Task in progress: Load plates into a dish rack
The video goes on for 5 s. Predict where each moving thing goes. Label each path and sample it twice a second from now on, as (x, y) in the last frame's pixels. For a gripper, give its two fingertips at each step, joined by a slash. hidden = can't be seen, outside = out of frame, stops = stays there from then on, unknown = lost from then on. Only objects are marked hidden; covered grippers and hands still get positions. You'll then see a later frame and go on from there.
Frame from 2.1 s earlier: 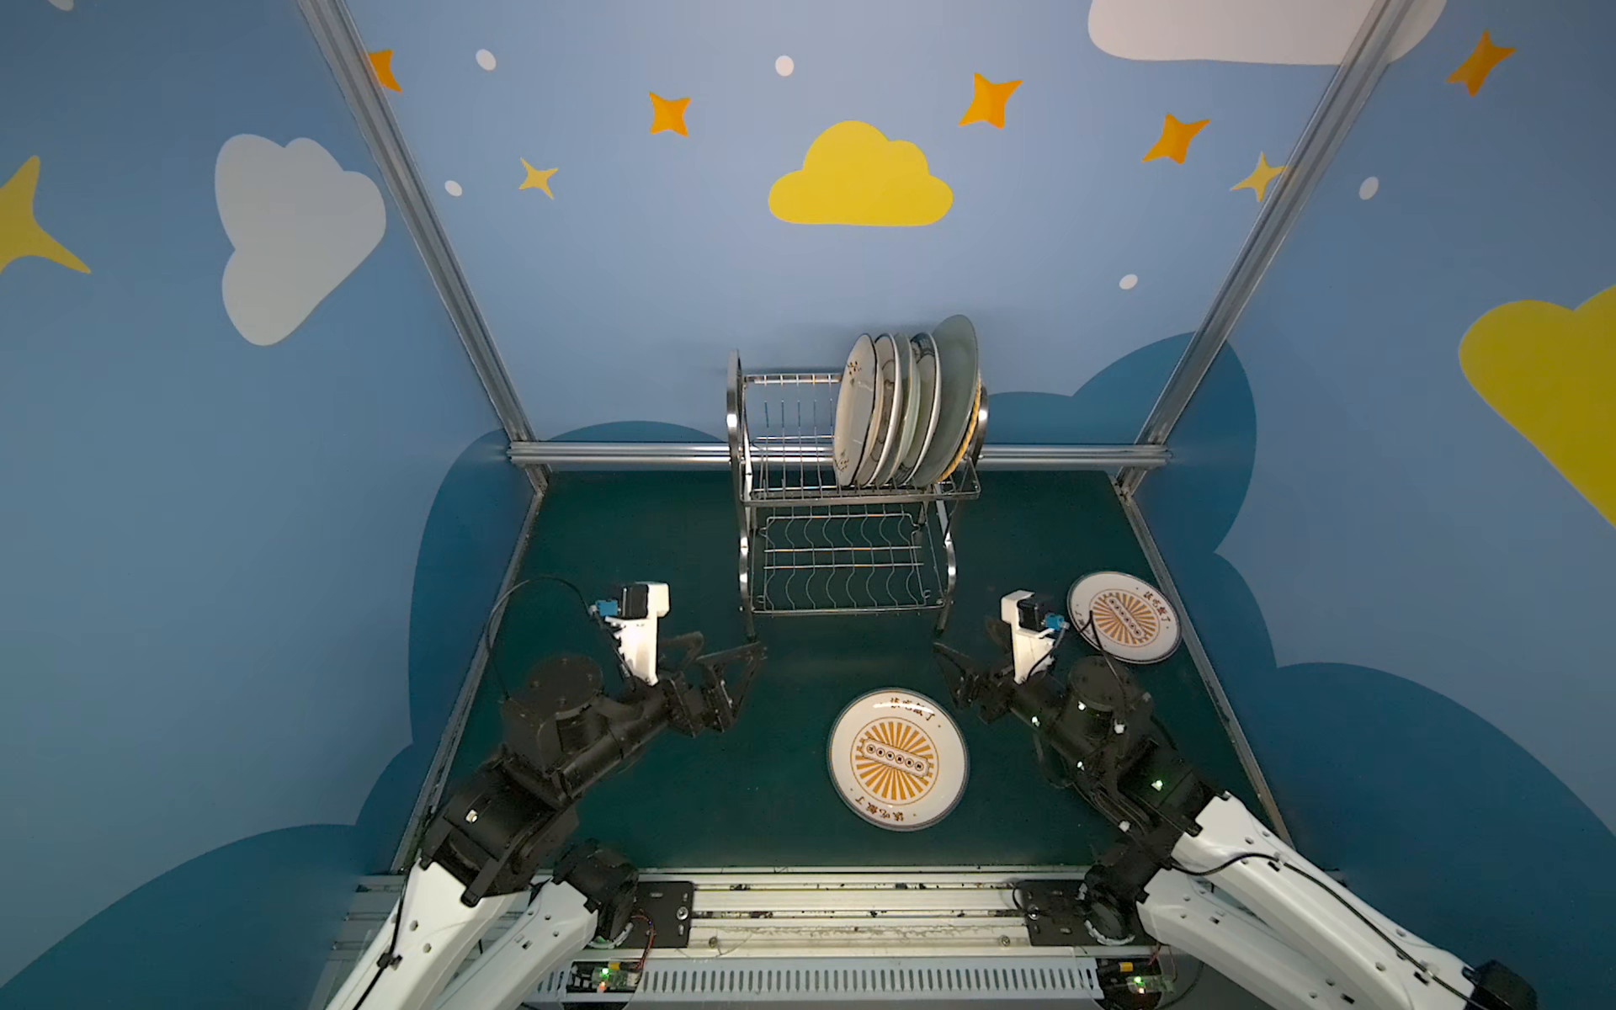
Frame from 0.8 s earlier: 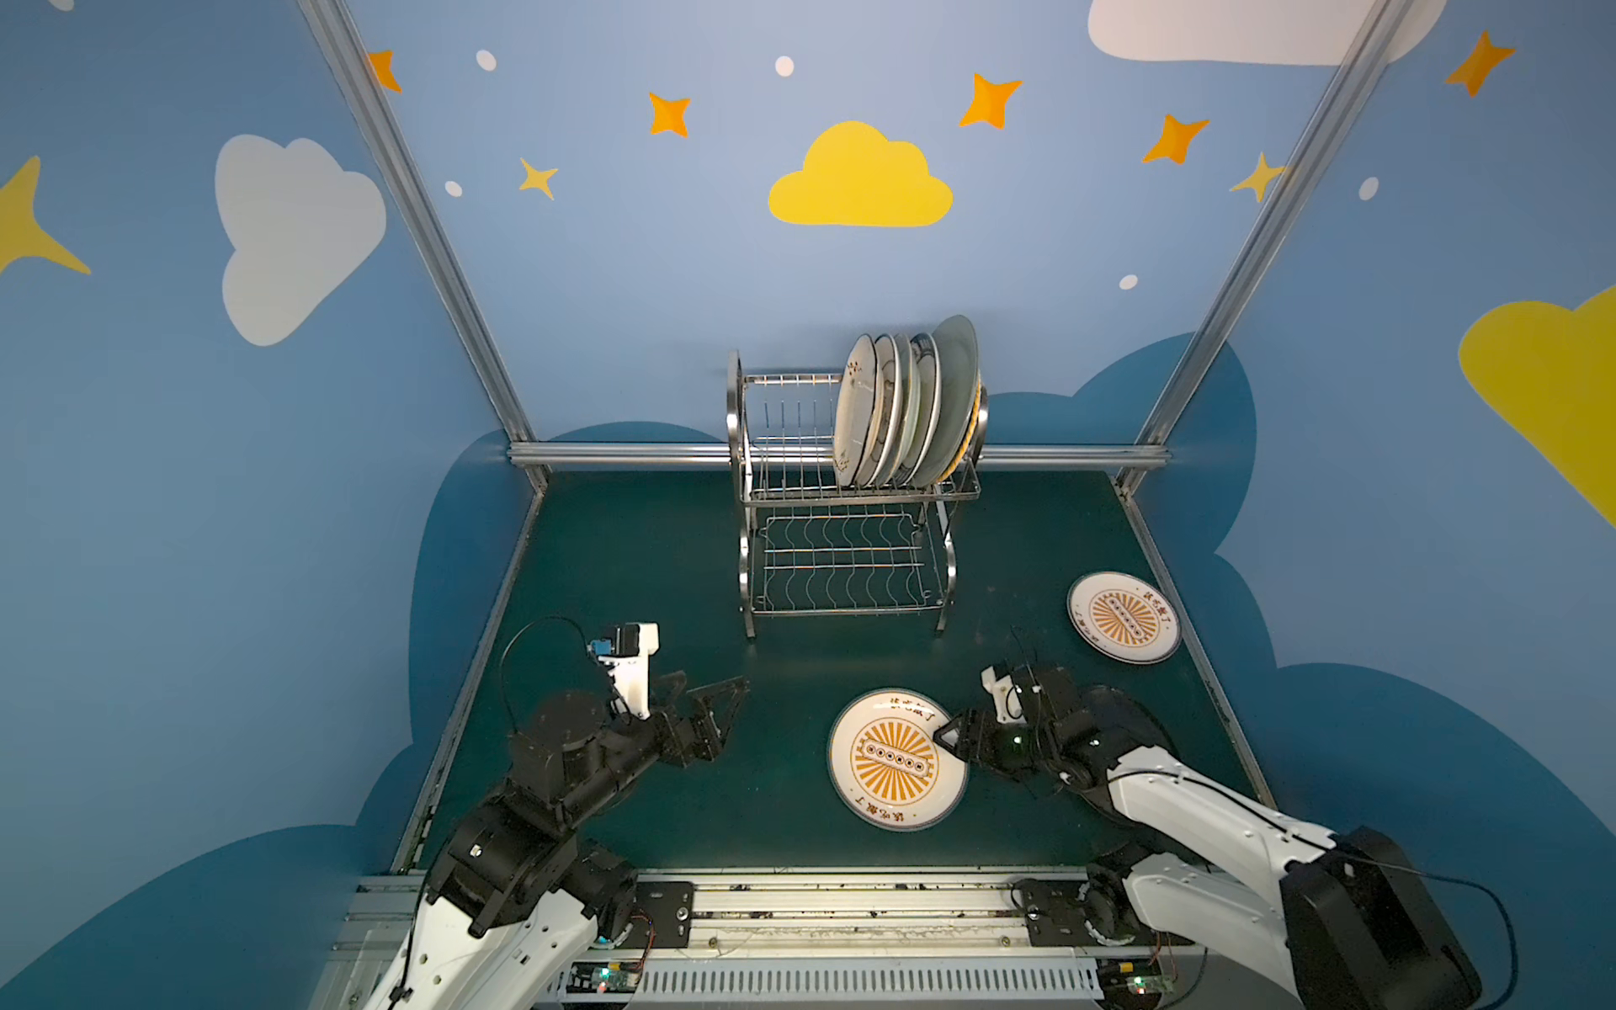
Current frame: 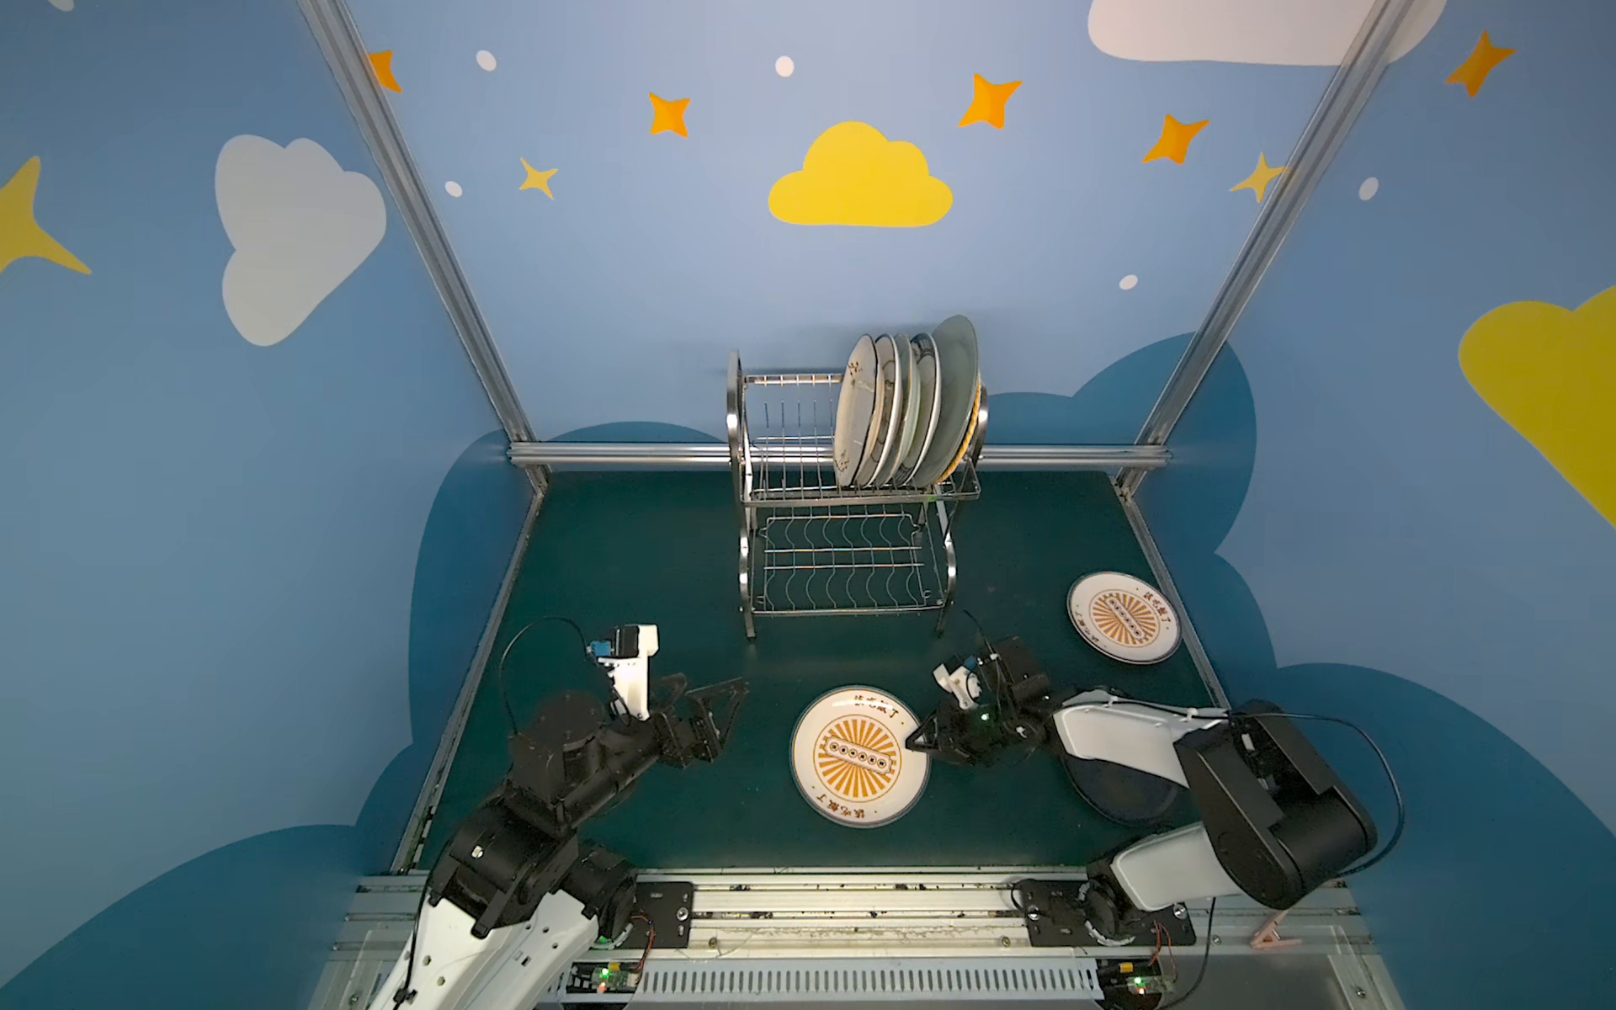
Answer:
white plate with orange sunburst: (858, 755) (862, 749) (873, 719) (901, 670) (925, 659) (931, 656) (935, 655) (937, 658) (939, 662) (925, 662) (879, 655)
robot's left gripper: (690, 672)/(745, 686) (689, 672)/(744, 685) (692, 671)/(745, 682) (758, 662)/(807, 672) (866, 667)/(912, 732) (903, 675)/(921, 741) (919, 680)/(926, 711) (917, 678)/(922, 698) (921, 699)/(921, 706) (919, 708)/(919, 710) (879, 714)/(879, 716)
robot's right gripper: (909, 744)/(919, 749) (910, 744)/(910, 744) (925, 715)/(926, 715) (972, 673)/(973, 673) (986, 669)/(987, 670) (989, 666)/(989, 666) (996, 674)/(996, 674) (996, 674)/(996, 674) (993, 674)/(993, 674) (979, 641)/(998, 671) (970, 605)/(998, 633)

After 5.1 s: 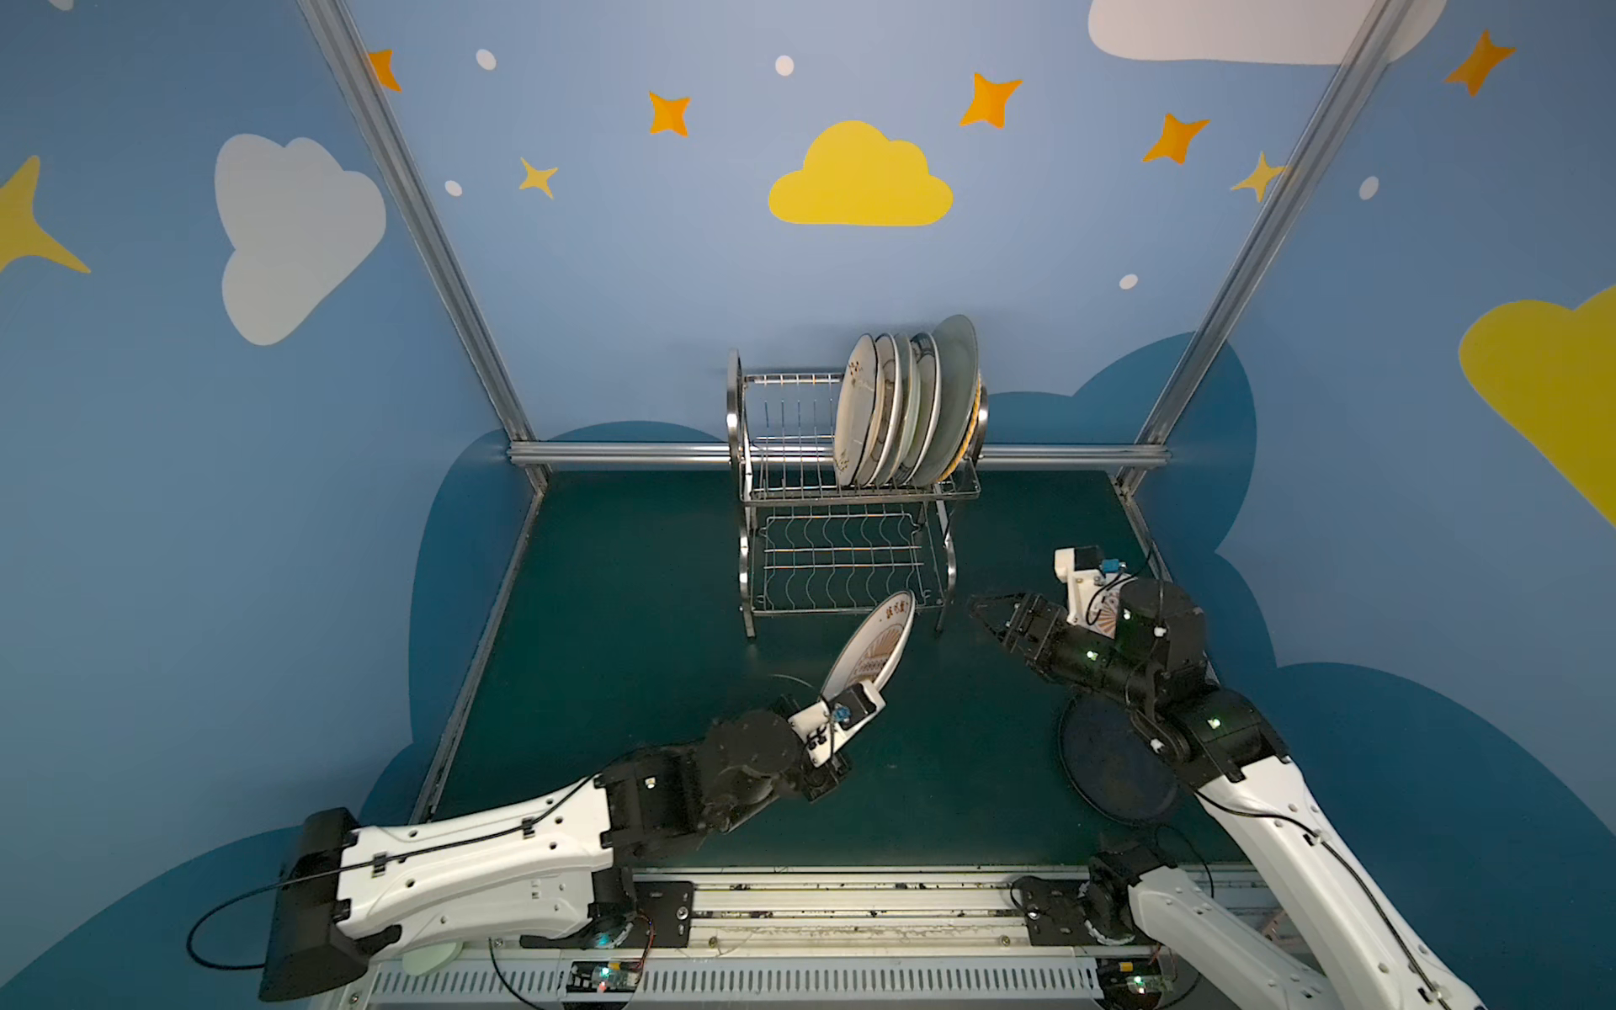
white plate with orange sunburst: (869, 654) (782, 580) (781, 487) (807, 416) (819, 393) (825, 398) (829, 401) (831, 403) stops
robot's left gripper: (865, 706)/(866, 708) (792, 640)/(793, 642) (792, 521)/(794, 522) (818, 430)/(820, 431) (835, 392)/(837, 392) (840, 397)/(841, 397) (838, 401)/(840, 401) (836, 400)/(846, 401) (834, 394)/(853, 397) (836, 382)/(864, 384) (811, 357)/(840, 354)
robot's right gripper: (970, 602)/(998, 625) (933, 632)/(963, 624) (909, 681)/(941, 648) (933, 676)/(973, 638) (924, 683)/(963, 643) stops

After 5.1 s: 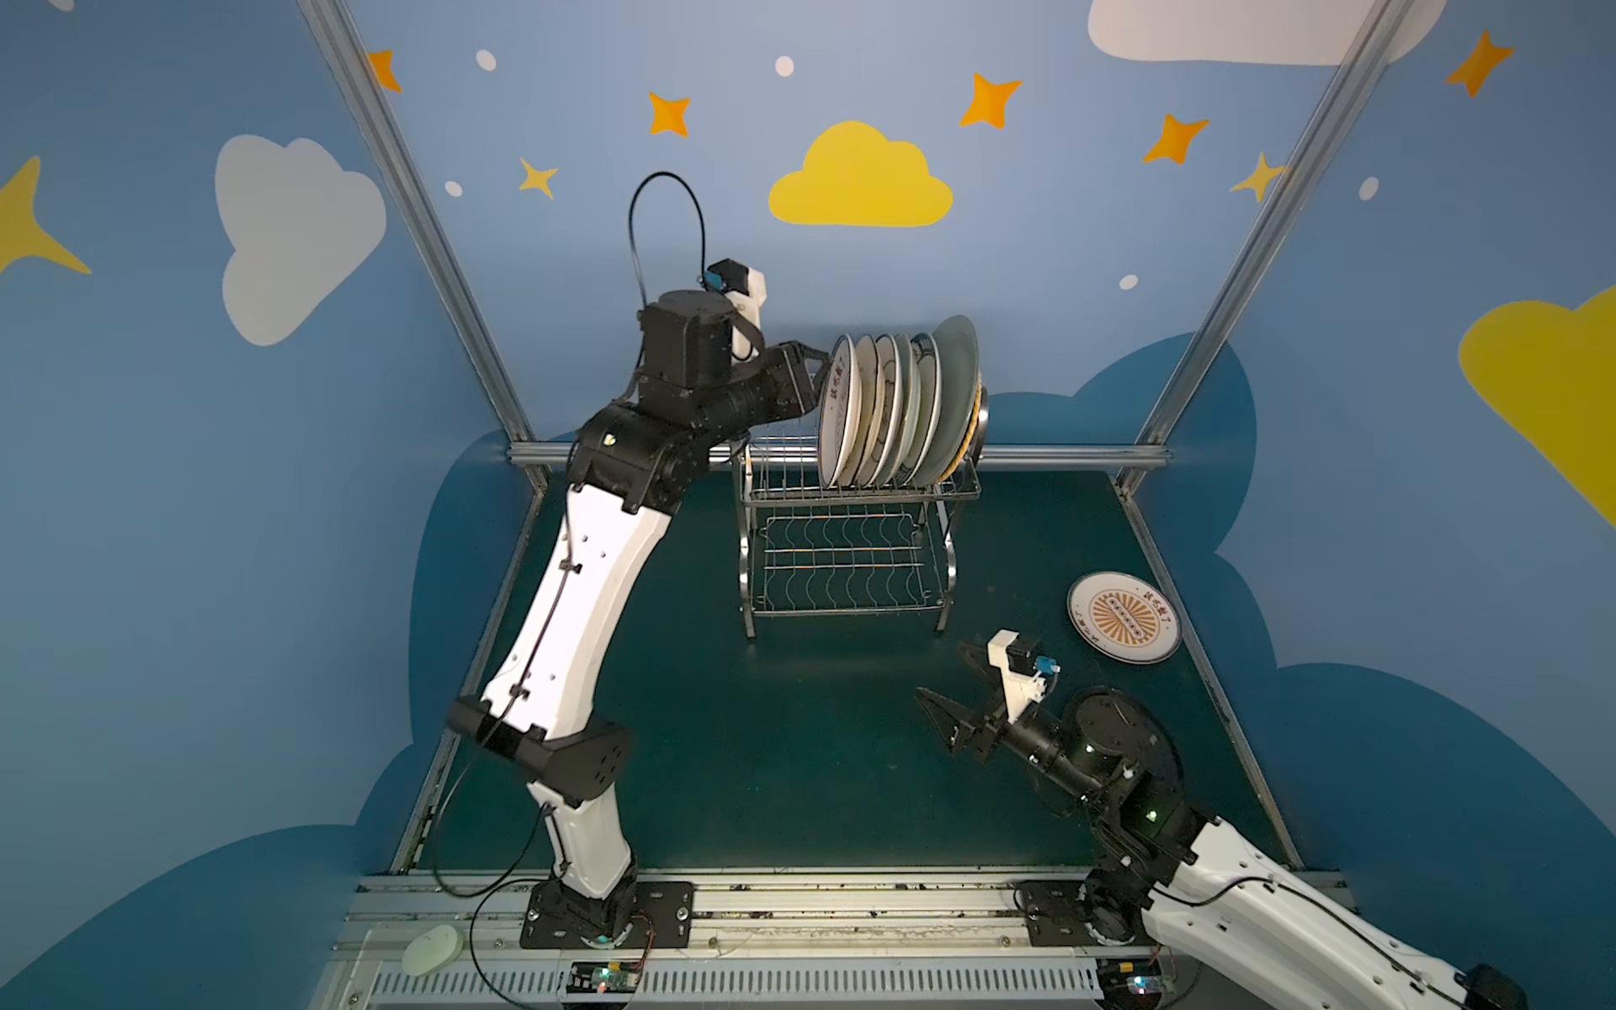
dark navy plate: (1121, 752) (1121, 752) (1121, 752) (1121, 752) (1121, 752) (1121, 752) (1117, 751) (1113, 748) (1084, 726) (1056, 699) (1051, 688)
robot's left gripper: (799, 363)/(828, 359) (711, 562)/(762, 566) (709, 668)/(756, 673) (712, 683)/(760, 689) stops
robot's right gripper: (918, 688)/(957, 648) (932, 665)/(977, 634) (997, 645)/(1051, 654) (1123, 697)/(1165, 754) (1170, 732)/(1181, 797) (1157, 712)/(1167, 772) (1190, 730)/(1197, 794) (1188, 736)/(1193, 800) (1109, 713)/(1121, 769) (1071, 713)/(1082, 749) (1075, 722)/(1079, 740)

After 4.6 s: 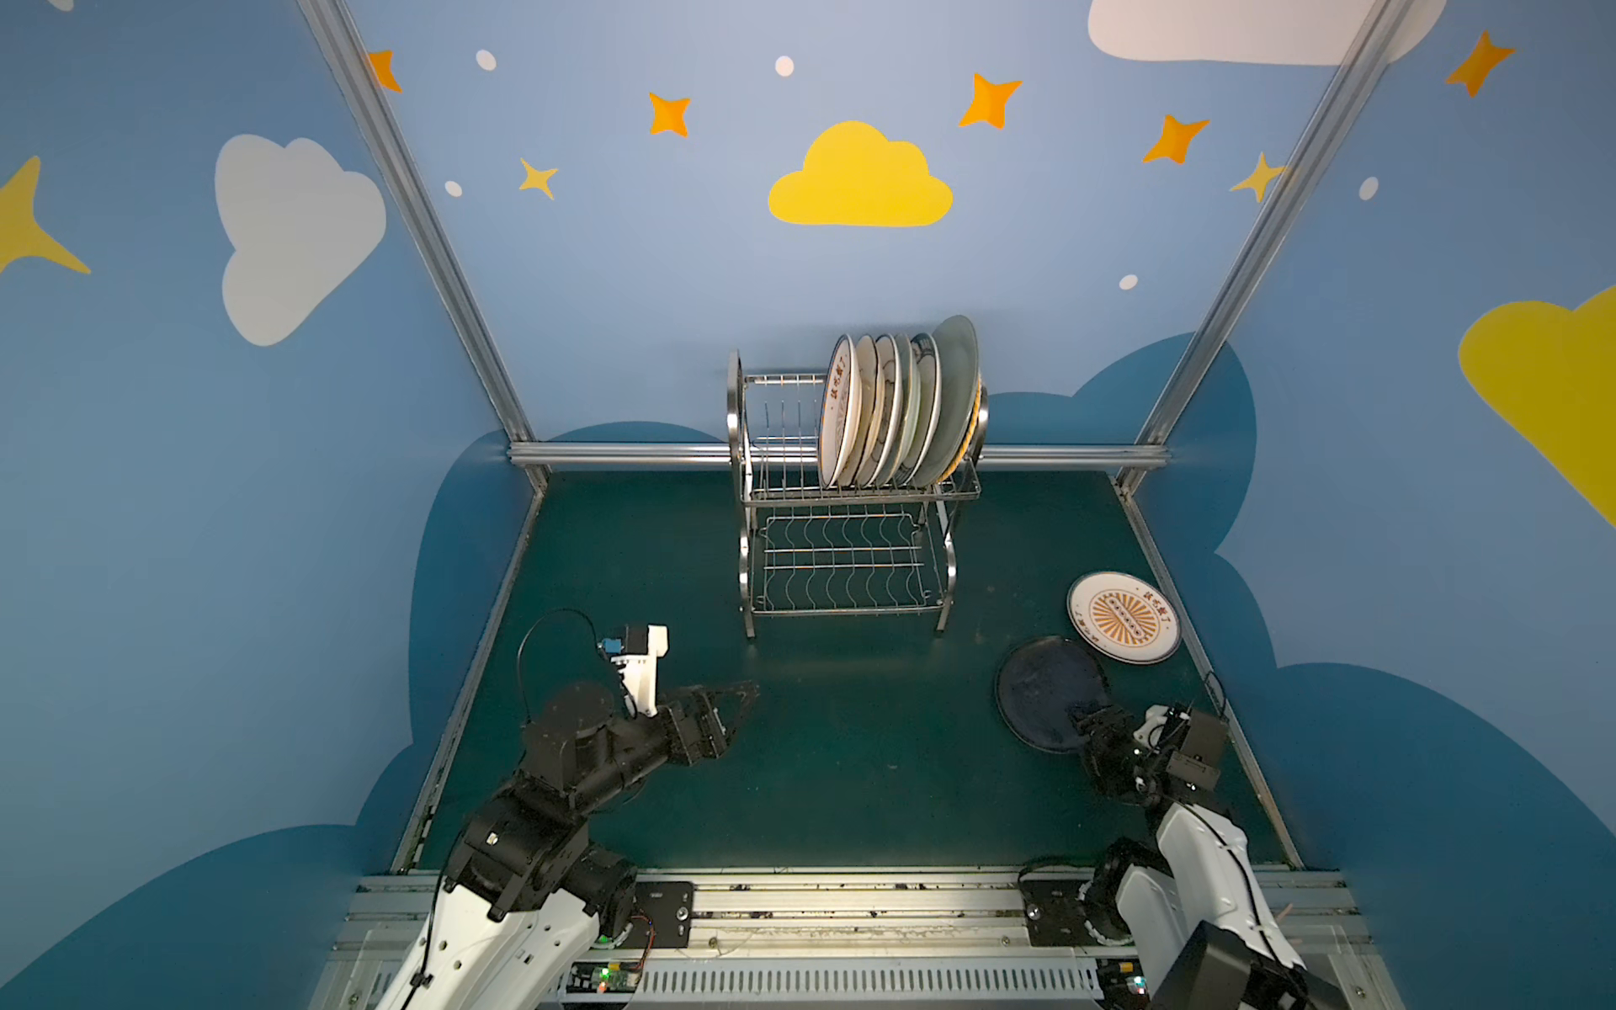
dark navy plate: (1053, 694) (1050, 687) (1046, 675) (1040, 661) (1034, 669) (1022, 671) stops
robot's left gripper: (708, 685)/(756, 690) (707, 684)/(755, 689) (706, 684)/(754, 689) (706, 683)/(754, 688) (723, 686)/(766, 688) (788, 698)/(839, 723) (858, 702)/(903, 761) (942, 702)/(961, 772) (1002, 707)/(1003, 754) (1013, 685)/(1016, 715) (1012, 690)/(1012, 696)
robot's right gripper: (1070, 712)/(1080, 744) (1075, 722)/(1079, 740) (1072, 721)/(1072, 723) (1066, 708)/(1066, 709) stops

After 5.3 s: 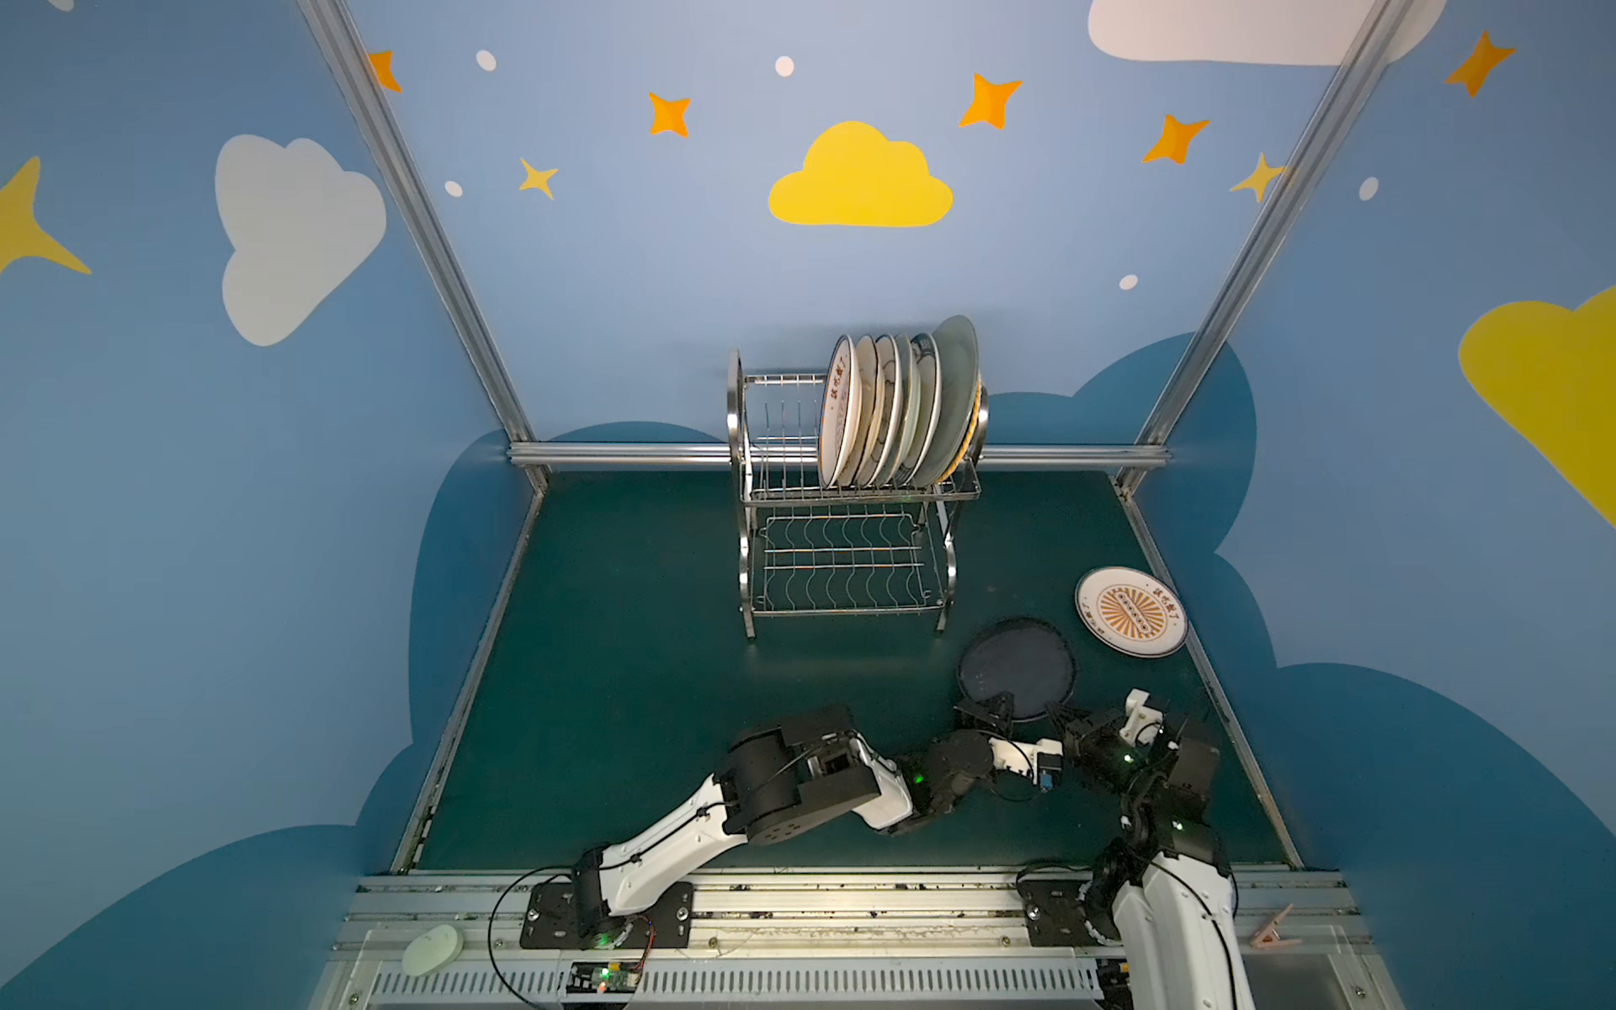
dark navy plate: (1015, 669) (1000, 689) (1002, 702) (941, 691) (874, 631) (837, 523) (800, 415) (810, 401) (816, 412) stops
robot's left gripper: (1010, 693)/(1010, 697) (998, 715)/(998, 718) (996, 731)/(997, 735) (943, 729)/(945, 734) (862, 667)/(866, 673) (812, 500)/(819, 503) (789, 418)/(796, 420) (810, 413)/(816, 413) stops
robot's right gripper: (1052, 705)/(1053, 706) (1062, 657)/(1070, 689) (1071, 626)/(1085, 662) (1053, 612)/(1070, 642) (989, 620)/(1015, 635) (948, 643)/(980, 638) (923, 662)/(956, 646) (901, 681)/(935, 657) stops

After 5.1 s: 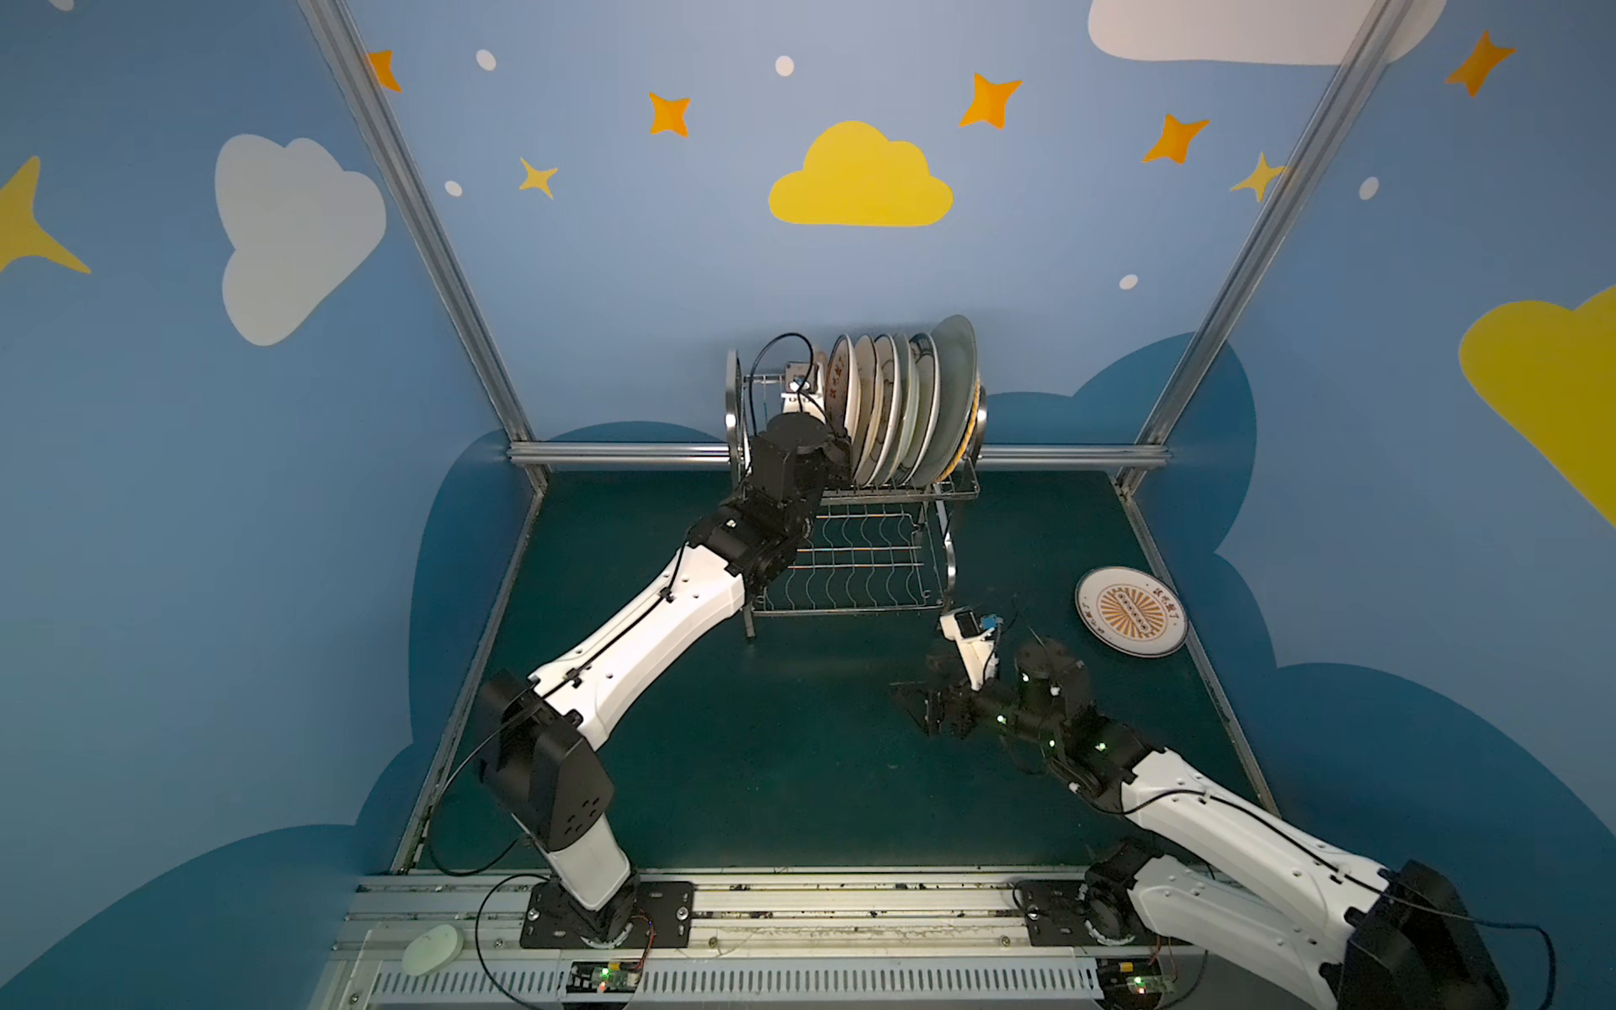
robot's left gripper: (816, 411)/(822, 411) (789, 393)/(795, 393) (795, 408)/(800, 408) (803, 415)/(809, 416) (813, 420)/(820, 420) (814, 413)/(834, 415) (807, 404)/(832, 405) (752, 360)/(780, 356) (658, 510)/(728, 514) (696, 643)/(752, 659) (702, 671)/(756, 684)
robot's right gripper: (892, 688)/(927, 663) (886, 693)/(921, 667) (882, 690)/(917, 663) (880, 692)/(915, 665) (879, 694)/(913, 666) (879, 695)/(913, 666) (879, 695)/(914, 667) (882, 695)/(918, 667) (900, 675)/(941, 648) (1025, 607)/(1080, 625) (1126, 635)/(1150, 686)

